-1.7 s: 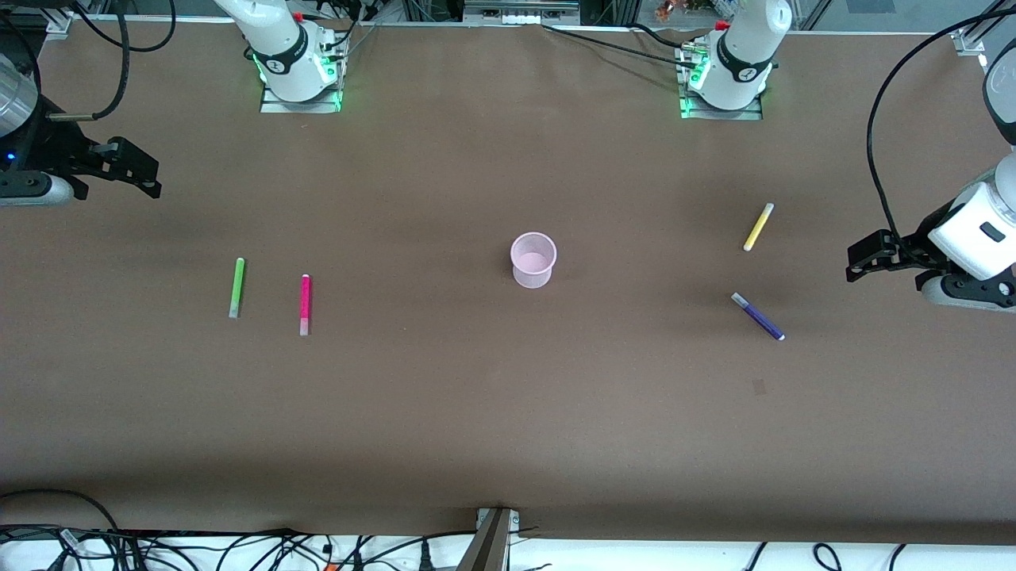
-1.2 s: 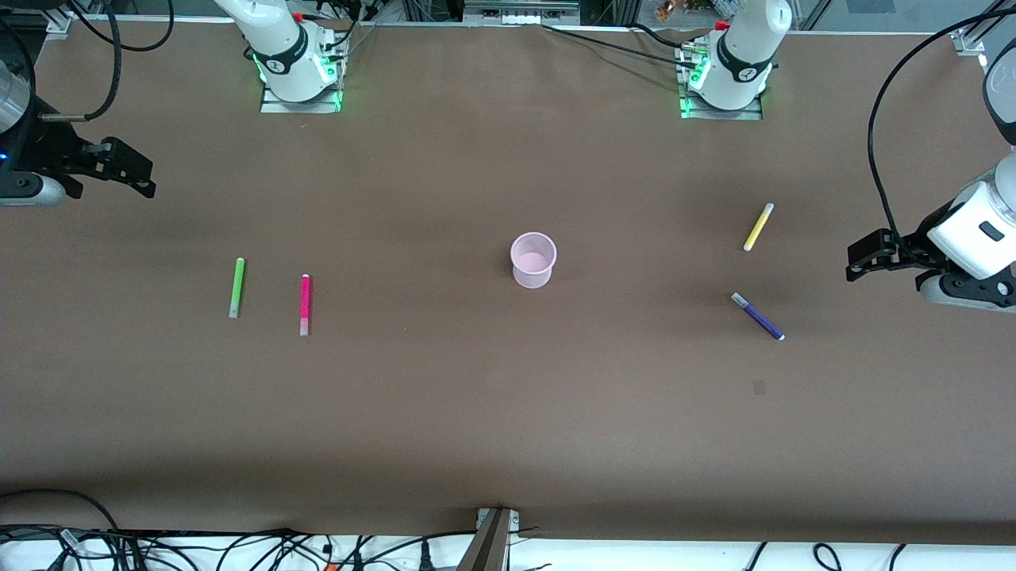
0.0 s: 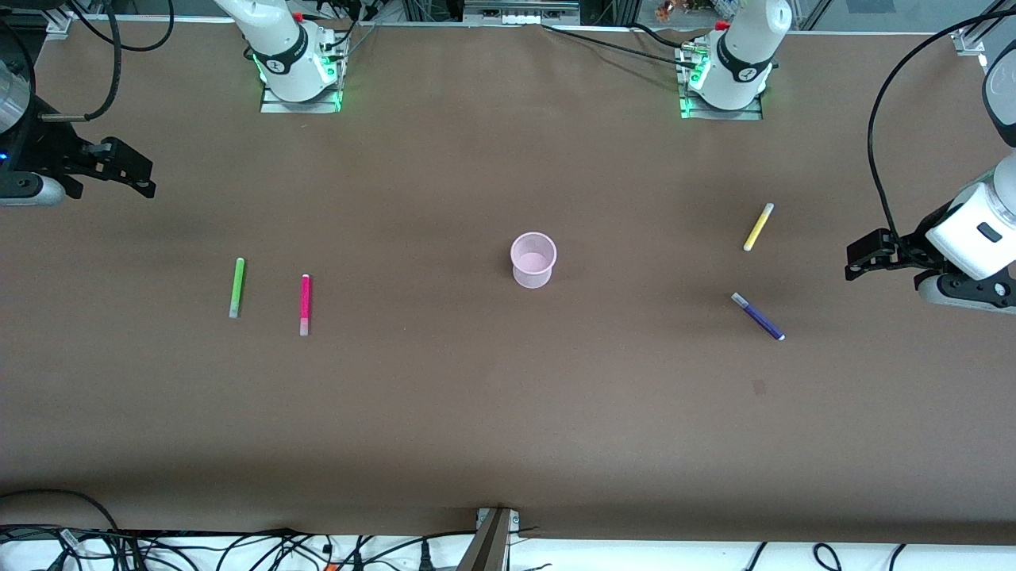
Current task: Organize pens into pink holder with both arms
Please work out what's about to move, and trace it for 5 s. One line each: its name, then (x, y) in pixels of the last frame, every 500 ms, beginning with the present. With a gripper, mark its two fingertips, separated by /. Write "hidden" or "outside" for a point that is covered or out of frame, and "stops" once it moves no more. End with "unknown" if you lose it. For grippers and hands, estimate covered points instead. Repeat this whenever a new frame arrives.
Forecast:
purple pen: (757, 316) (757, 316) (757, 316) (757, 316) (757, 316) (757, 316) (757, 316) (758, 319) (741, 321) (670, 301) (605, 281)
robot's left gripper: (849, 274)/(913, 283) (848, 274)/(911, 283) (847, 288)/(905, 289) (828, 309)/(877, 298) (793, 325)/(823, 295) (776, 327)/(799, 296) (759, 338)/(780, 310) (762, 330)/(767, 323) (766, 344)/(770, 338) (696, 327)/(701, 320) (608, 291)/(612, 285)
robot's right gripper: (84, 192)/(150, 192) (84, 192)/(150, 192) (86, 193)/(152, 192) (89, 193)/(155, 192) (89, 193)/(155, 192) (93, 193)/(158, 191) (95, 193)/(160, 191) (100, 193)/(165, 190) stops

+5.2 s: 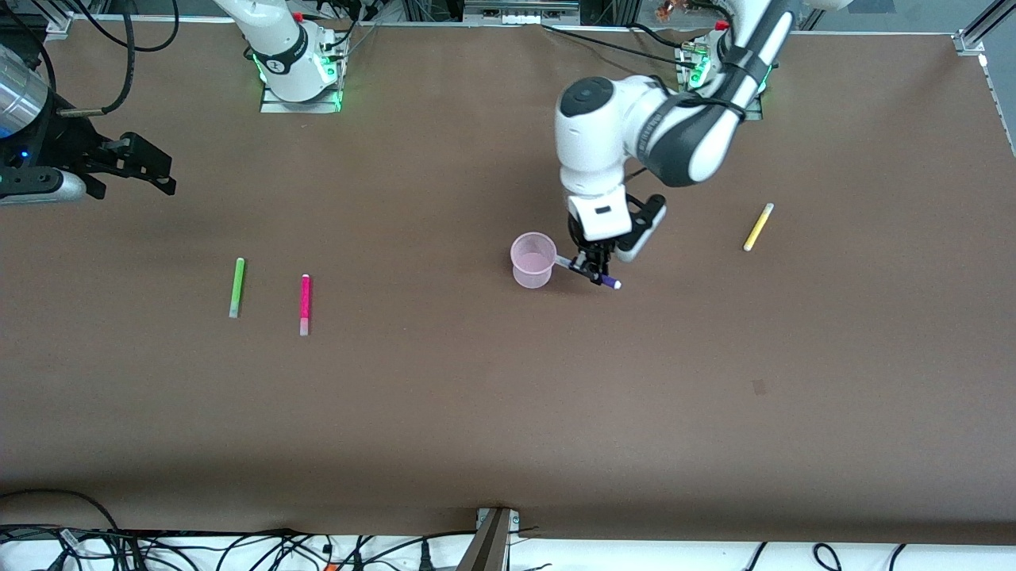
purple pen: (587, 273) (566, 263) (556, 257) (551, 255) (547, 253) (538, 258) hidden (533, 262) stops
robot's left gripper: (593, 280)/(598, 274) (574, 271)/(579, 265) (565, 267)/(570, 260) (563, 265)/(568, 259) (556, 262)/(561, 256) (548, 268)/(562, 251) (550, 287)/(580, 252) (628, 303)/(668, 266) (721, 289)/(776, 266) (794, 276)/(852, 267) (813, 278)/(867, 277)
robot's right gripper: (107, 193)/(171, 190) (114, 193)/(178, 189) (117, 193)/(181, 188) (116, 193)/(180, 188) (116, 193)/(180, 188) (116, 193)/(180, 188) (119, 201)/(182, 197) (162, 252)/(216, 245) (217, 280)/(264, 274) (260, 273)/(301, 269) (271, 273)/(306, 270)

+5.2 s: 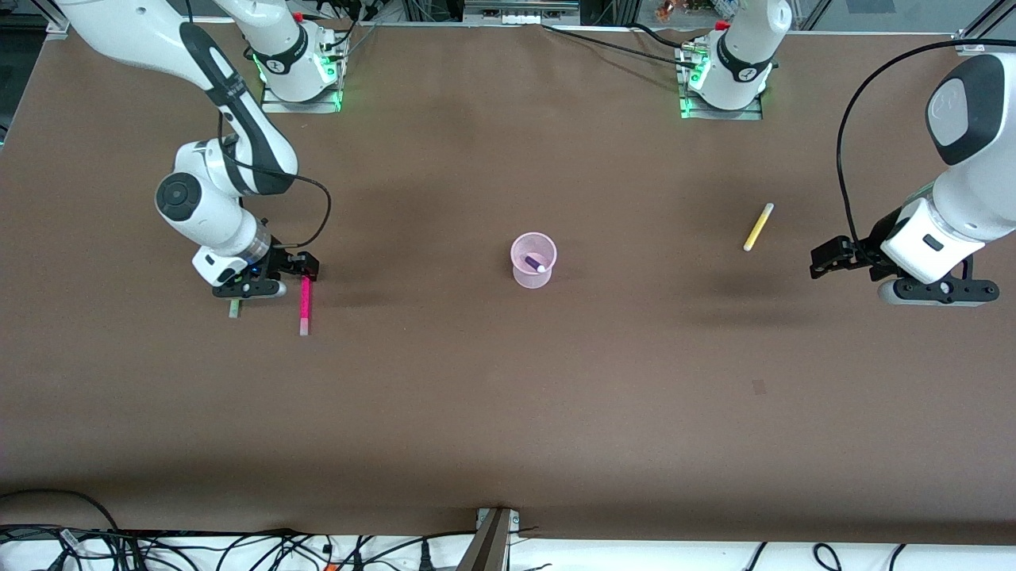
pink pen: (305, 305) (305, 305) (308, 305) (308, 306) (328, 292) (393, 259) (478, 237) (524, 233) (540, 235) (541, 239) (539, 244)
robot's right gripper: (278, 280)/(312, 278) (295, 283)/(322, 282) (304, 284)/(315, 283) (306, 285)/(313, 284) (328, 264)/(336, 265) (383, 235)/(389, 238) (494, 209)/(499, 215) (542, 207)/(545, 215) (561, 223)/(561, 231) stops

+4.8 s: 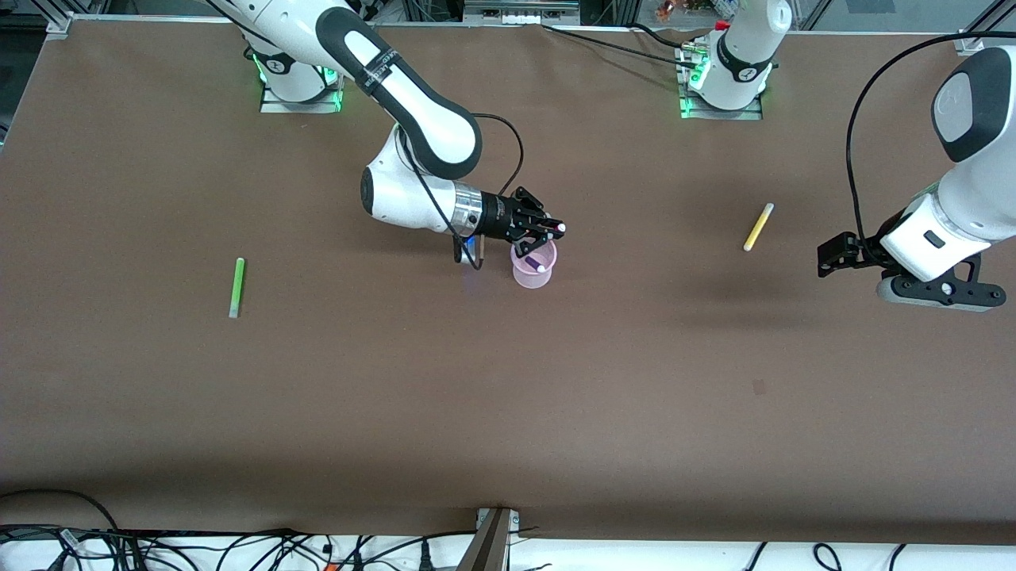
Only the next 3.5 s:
robot's right gripper: (560, 226)/(560, 235) (556, 232)/(558, 240) (554, 235)/(555, 243) (548, 224)/(553, 251) (534, 222)/(551, 253) (473, 235)/(507, 255) (336, 242)/(378, 257) (205, 206)/(259, 208)

